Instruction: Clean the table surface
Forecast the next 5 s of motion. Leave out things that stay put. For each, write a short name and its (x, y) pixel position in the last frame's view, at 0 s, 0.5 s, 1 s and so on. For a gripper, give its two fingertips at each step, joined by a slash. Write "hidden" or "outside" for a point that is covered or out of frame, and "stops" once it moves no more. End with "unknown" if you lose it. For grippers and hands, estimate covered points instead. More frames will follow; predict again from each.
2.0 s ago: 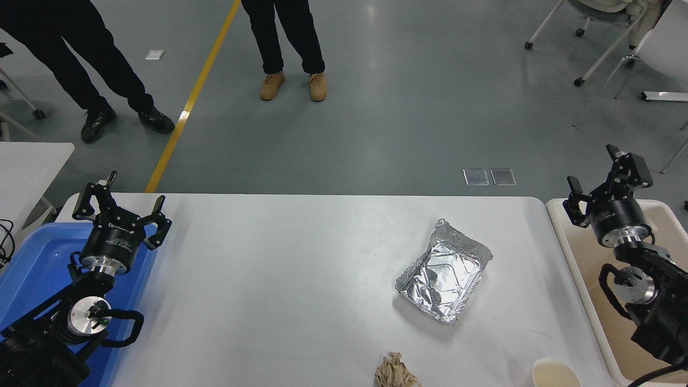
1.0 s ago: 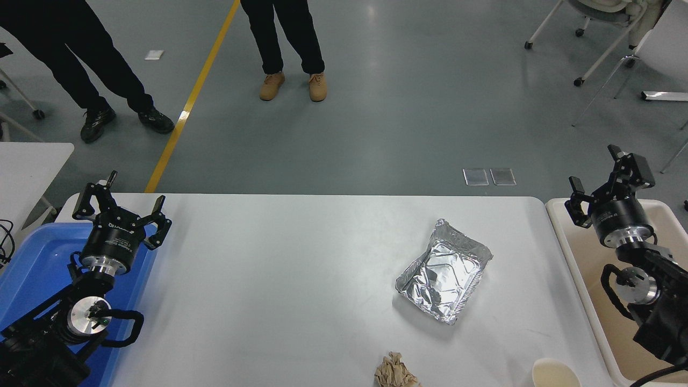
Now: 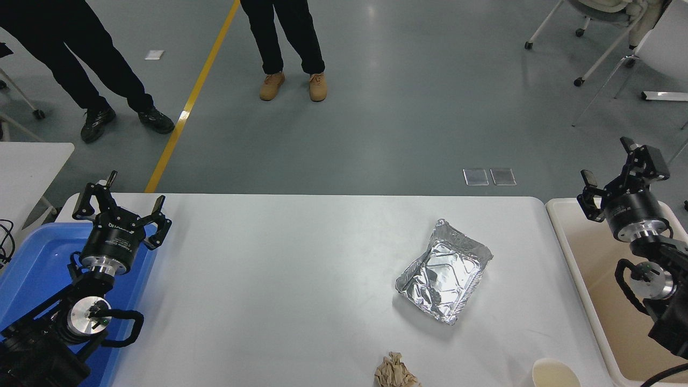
robot's right gripper: (627, 136)/(589, 166) (619, 133)/(584, 166) (621, 138)/(610, 176) (622, 165)/(639, 194) (617, 240)/(648, 252) (593, 310)/(624, 305) (574, 352)/(599, 334) (572, 368)/(595, 345) (549, 384)/(572, 363) (539, 382)/(561, 363) outside/(571, 374)

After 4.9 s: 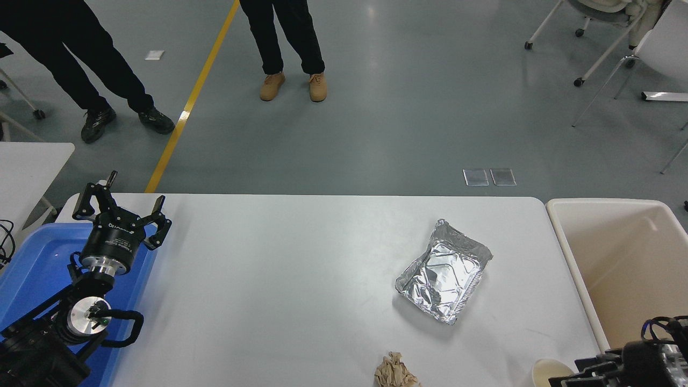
white paper cup: (554, 379) (561, 383) (564, 378) (565, 367) (561, 318) (554, 241) (586, 183) (643, 173) (678, 199) (681, 227) (673, 253)
robot's right gripper: outside/(570, 371) outside/(570, 379) (566, 383)/(566, 383) (572, 372)/(572, 372) (568, 320)/(568, 320) (558, 238)/(558, 238) (585, 181)/(585, 181) (657, 175)/(657, 175) outside outside outside

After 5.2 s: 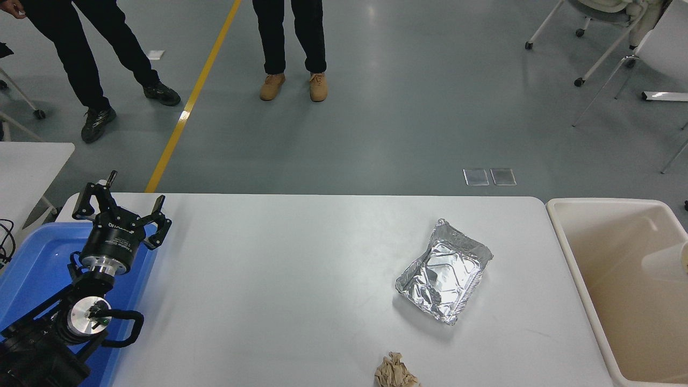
white paper cup: (670, 263) (663, 269) (655, 271) (651, 277) hidden hidden hidden hidden hidden hidden hidden
robot's right gripper: outside (673, 277)/(673, 277) (666, 278)/(666, 278) (660, 273)/(682, 292) (663, 252)/outside (681, 216)/outside outside outside outside outside/(658, 83) (685, 81)/(621, 109)

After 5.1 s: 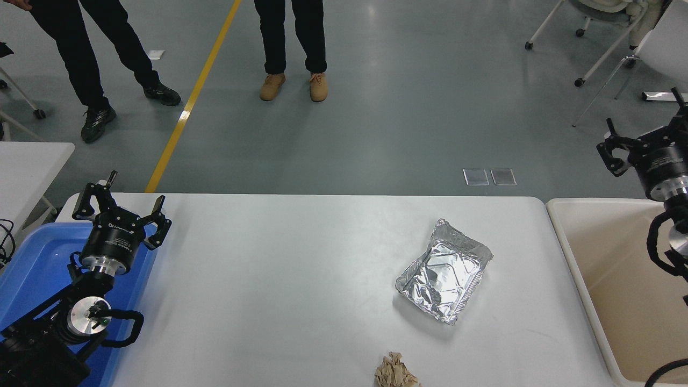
robot's right gripper: (679, 90)/(618, 117) (663, 137)/(608, 162) (651, 158)/(601, 184) (646, 160)/(598, 187) (645, 144)/(603, 177) (591, 155)/(587, 194) (560, 205)/(581, 231) (522, 258)/(548, 275) (493, 281)/(519, 292) (473, 285)/(500, 295) (467, 278)/(496, 287)

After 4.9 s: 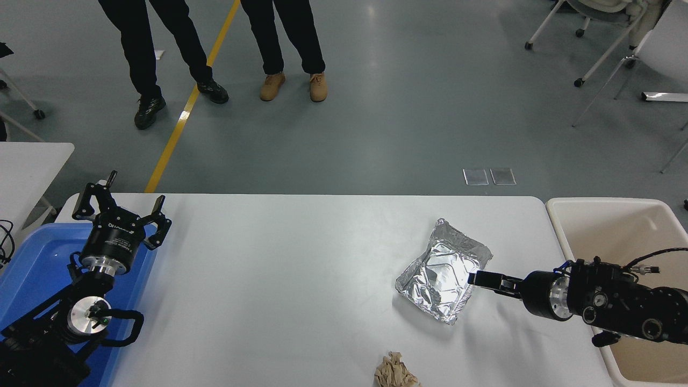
aluminum foil tray: (444, 272) (444, 272) (444, 272) (444, 272) (444, 272) (444, 272) (445, 273) (447, 275) (450, 277) (463, 258) (499, 226)
robot's right gripper: (466, 279)/(495, 288) (476, 280)/(508, 287) (469, 286)/(505, 287) (461, 281)/(497, 284) (454, 280)/(488, 285) (458, 287)/(490, 292) (460, 291)/(480, 294) (466, 294)/(475, 295) (471, 294)/(471, 294) (482, 276)/(482, 276) (525, 238)/(525, 238)

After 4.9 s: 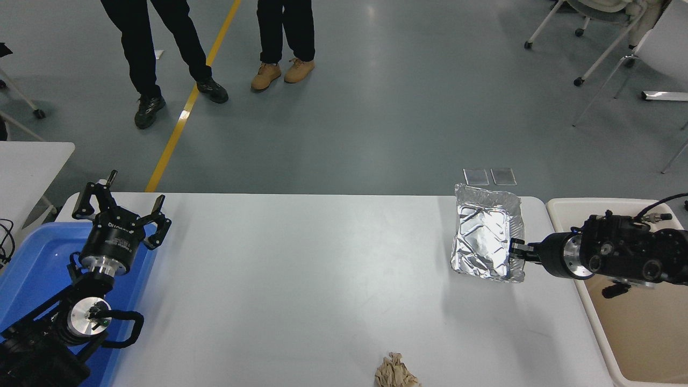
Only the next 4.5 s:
aluminum foil tray: (488, 233) (558, 189) (626, 152) (670, 180) (686, 219) (684, 256) (673, 276) (661, 283) (654, 282) hidden
robot's right gripper: (517, 243)/(517, 243) (578, 211)/(578, 211) (642, 183)/(642, 183) outside outside outside outside (685, 312)/(685, 312) (677, 310)/(677, 310) (672, 291)/outside

